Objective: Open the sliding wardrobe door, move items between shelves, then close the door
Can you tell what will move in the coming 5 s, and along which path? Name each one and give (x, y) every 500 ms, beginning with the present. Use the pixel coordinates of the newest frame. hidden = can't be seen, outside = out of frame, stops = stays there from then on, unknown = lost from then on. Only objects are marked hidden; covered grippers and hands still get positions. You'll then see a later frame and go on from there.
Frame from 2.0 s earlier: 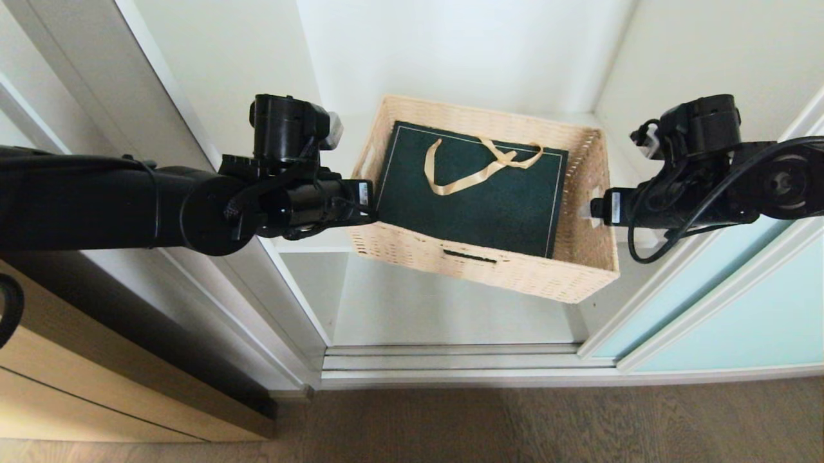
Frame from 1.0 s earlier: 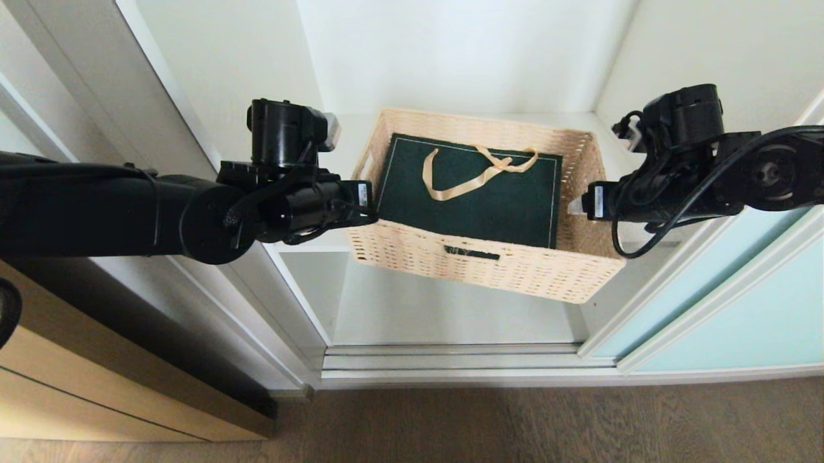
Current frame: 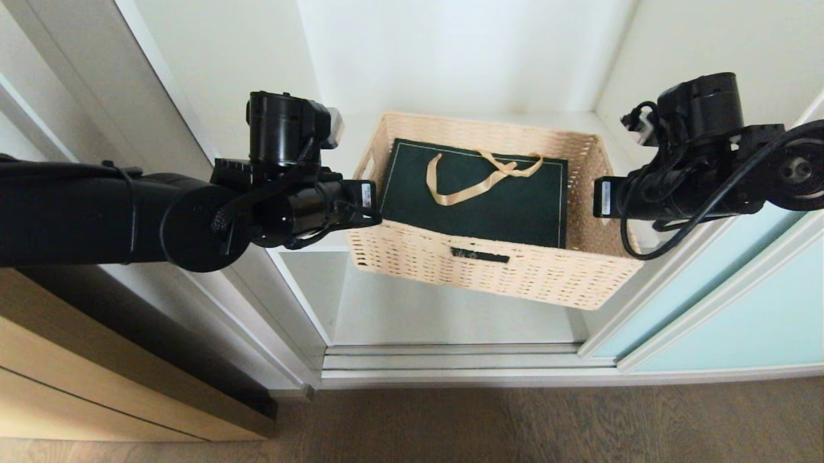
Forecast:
beige woven basket with green bag: (491, 211) (494, 221) (497, 232) (499, 246) (498, 246) (498, 243) (498, 240) (497, 240) (498, 246) (498, 250) (495, 254)
robot's left gripper: (349, 194) (352, 198) (350, 206) (341, 222) (336, 224) (335, 217) (333, 211) (333, 212) (331, 214) (330, 218) (327, 220)
robot's right gripper: (608, 205) (617, 201) (619, 216) (624, 233) (626, 229) (627, 226) (627, 226) (626, 227) (627, 228) (629, 235) (623, 237)

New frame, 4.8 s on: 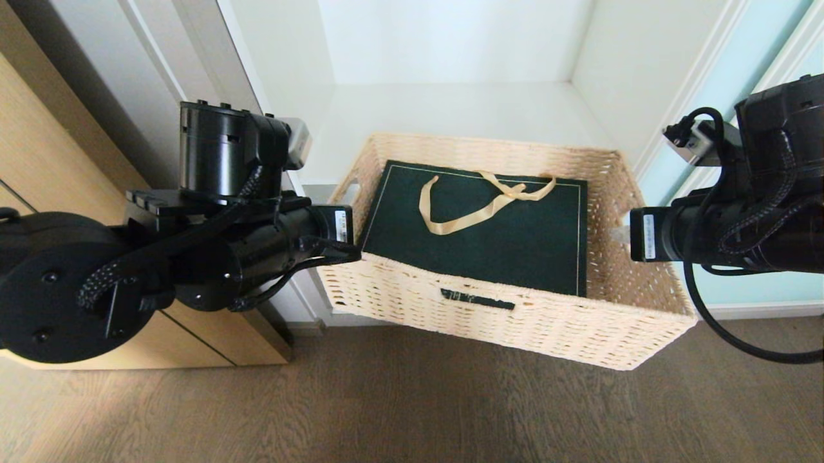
beige woven basket with green bag: (497, 251) (493, 257) (493, 258) (491, 272) (489, 283) (480, 281) (475, 275) (465, 258) (459, 235) (453, 206) (448, 190)
robot's left gripper: (328, 218) (325, 226) (325, 226) (328, 246) (334, 257) (345, 256) (353, 263) (354, 253) (347, 236) (341, 207) (344, 201)
robot's right gripper: (627, 236) (620, 241) (622, 243) (622, 253) (612, 272) (591, 280) (570, 270) (553, 262) (541, 234) (538, 202) (534, 183)

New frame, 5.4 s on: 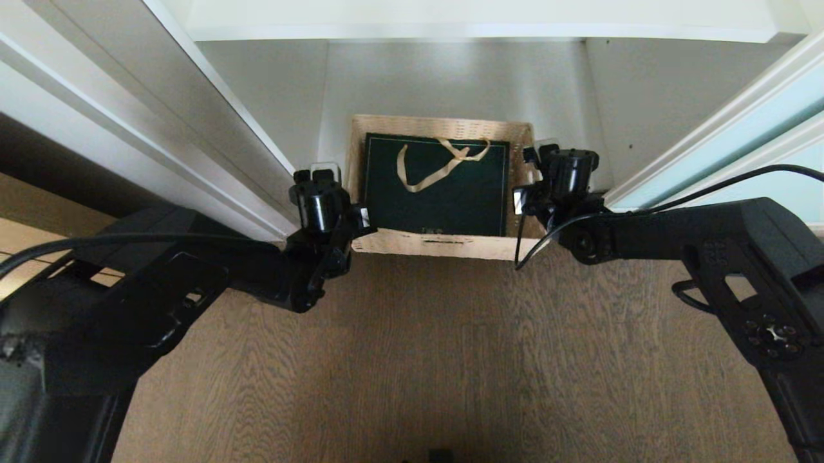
robot's left gripper: (341, 206) (333, 212) (332, 210) (332, 208) (326, 203) (327, 208) (326, 208) (319, 188) (341, 231) (363, 269) (371, 302)
robot's right gripper: (533, 187) (538, 183) (541, 177) (543, 173) (541, 177) (539, 183) (538, 191) stops

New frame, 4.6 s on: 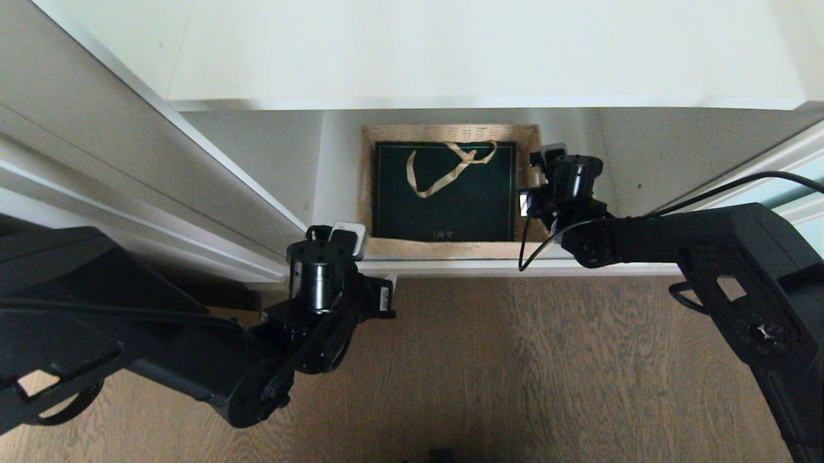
robot's left gripper: (364, 274) (374, 307) (386, 293) (387, 263) (388, 251) (390, 251) (389, 250) (382, 249) (381, 246) (381, 245) (380, 236)
robot's right gripper: (543, 189) (544, 189) (544, 188) (542, 189) (541, 189) (541, 190) (560, 173) (569, 182) (567, 213) (560, 265) (547, 279)

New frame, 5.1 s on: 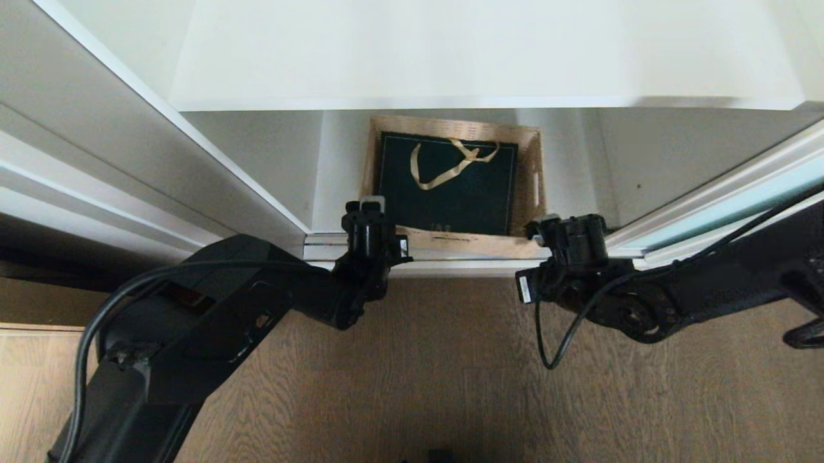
beige woven basket with green bag: (452, 184) (451, 183) (445, 174) (443, 171) stops
robot's left gripper: (380, 236) (380, 240) (374, 239) (362, 230) (357, 216) (317, 184) (235, 198) (76, 279) outside outside outside
robot's right gripper: (537, 276) (529, 253) (534, 236) (536, 245) (545, 247) (583, 251) (708, 270) outside outside stops

